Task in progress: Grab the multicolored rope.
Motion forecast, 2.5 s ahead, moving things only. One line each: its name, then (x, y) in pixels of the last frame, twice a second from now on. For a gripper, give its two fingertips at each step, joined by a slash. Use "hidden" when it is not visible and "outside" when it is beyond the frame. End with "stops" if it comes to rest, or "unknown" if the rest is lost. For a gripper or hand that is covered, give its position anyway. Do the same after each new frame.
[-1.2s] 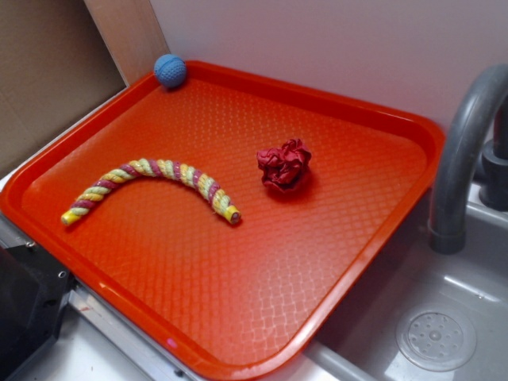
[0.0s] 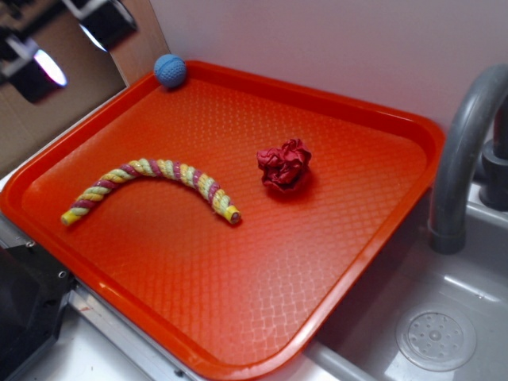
multicolored twisted rope: (151, 181) (151, 181) (151, 181) (146, 185) (135, 168) (114, 121)
black robot gripper: (57, 91)/(106, 52) (131, 151)/(179, 118) (167, 194)/(216, 169) (169, 191)/(201, 178) (151, 163)/(171, 158) (103, 97)/(120, 96)

